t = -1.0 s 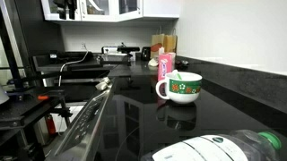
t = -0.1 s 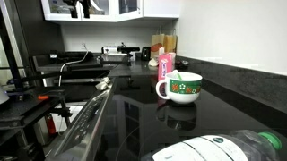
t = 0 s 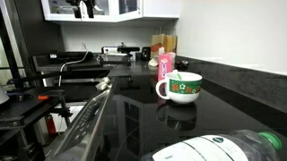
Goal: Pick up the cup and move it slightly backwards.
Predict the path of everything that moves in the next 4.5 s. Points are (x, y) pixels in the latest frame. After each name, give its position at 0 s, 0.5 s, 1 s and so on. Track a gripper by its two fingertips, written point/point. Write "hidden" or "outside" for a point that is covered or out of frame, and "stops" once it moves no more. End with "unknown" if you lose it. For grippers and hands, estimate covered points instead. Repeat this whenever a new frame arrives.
white cup with green floral band: (182, 88) (182, 88) (182, 88) (182, 88) (182, 88) (181, 87) (177, 87) (170, 89) (157, 96) (156, 97)
green and white marker: (182, 82) (182, 82) (182, 82) (182, 82) (182, 82) (182, 82) hidden hidden (158, 89) (157, 90)
gripper: (80, 18)/(91, 18) (111, 29)/(128, 26) (135, 55)/(153, 49) (155, 72)/(169, 66) (159, 88)/(171, 83) (167, 91)/(170, 89) (167, 90)/(169, 90) (156, 93)/(158, 92) (140, 99)/(142, 99) (137, 100)/(143, 98)

